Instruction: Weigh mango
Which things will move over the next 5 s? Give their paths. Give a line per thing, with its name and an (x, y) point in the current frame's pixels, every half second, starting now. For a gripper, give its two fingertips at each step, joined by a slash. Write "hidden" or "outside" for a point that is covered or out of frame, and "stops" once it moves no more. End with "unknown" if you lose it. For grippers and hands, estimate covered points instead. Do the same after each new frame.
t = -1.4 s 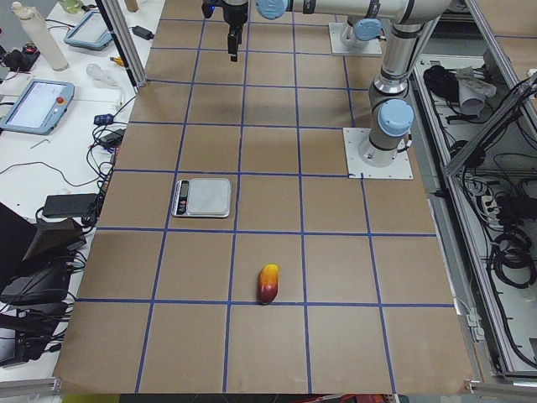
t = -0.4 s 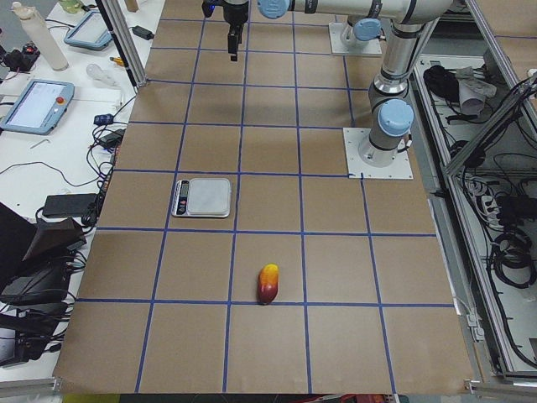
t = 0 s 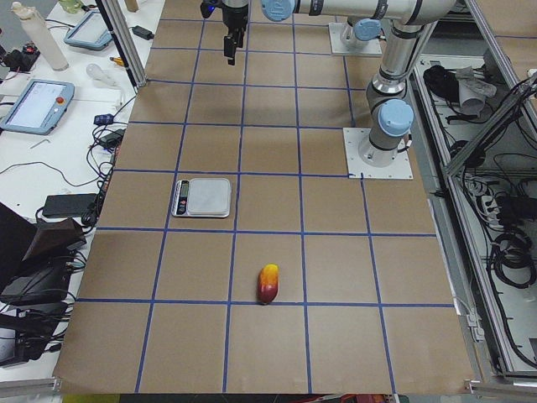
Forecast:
black two-finger gripper: (232, 65)/(240, 48) (238, 107)/(254, 90) (245, 149)/(268, 132) (250, 190)/(279, 175) (252, 229)/(283, 219) (253, 267)/(287, 263) (253, 287)/(288, 286) (251, 287)/(285, 288) (251, 289)/(283, 290) stops

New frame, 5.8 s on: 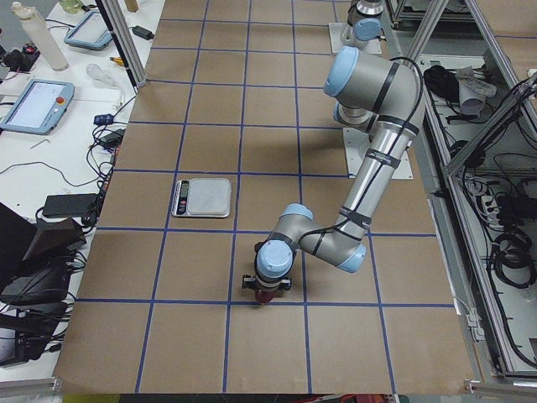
red and yellow mango: (266, 284) (238, 252) (210, 220) (206, 203) (202, 191) stops
black two-finger gripper: (253, 286)/(279, 288) (226, 254)/(251, 255) (199, 222)/(223, 222) (194, 206)/(218, 206) (191, 194)/(214, 193) (190, 195)/(215, 194) (189, 196)/(216, 195) (185, 188)/(215, 185) (196, 162)/(226, 154) (220, 128)/(245, 115) (232, 98)/(249, 82)

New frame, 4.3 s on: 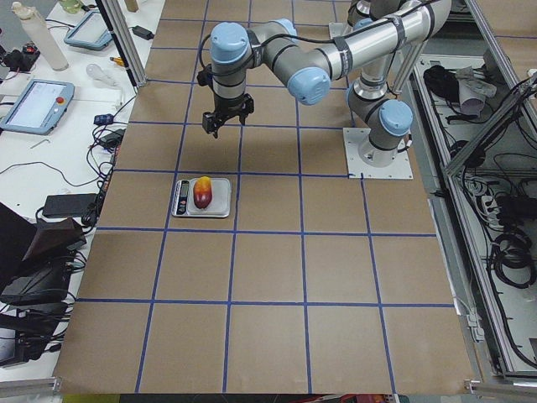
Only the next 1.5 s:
black two-finger gripper: (216, 138)/(243, 125) (228, 108)/(248, 93) (240, 77)/(252, 61) (246, 63)/(249, 46)

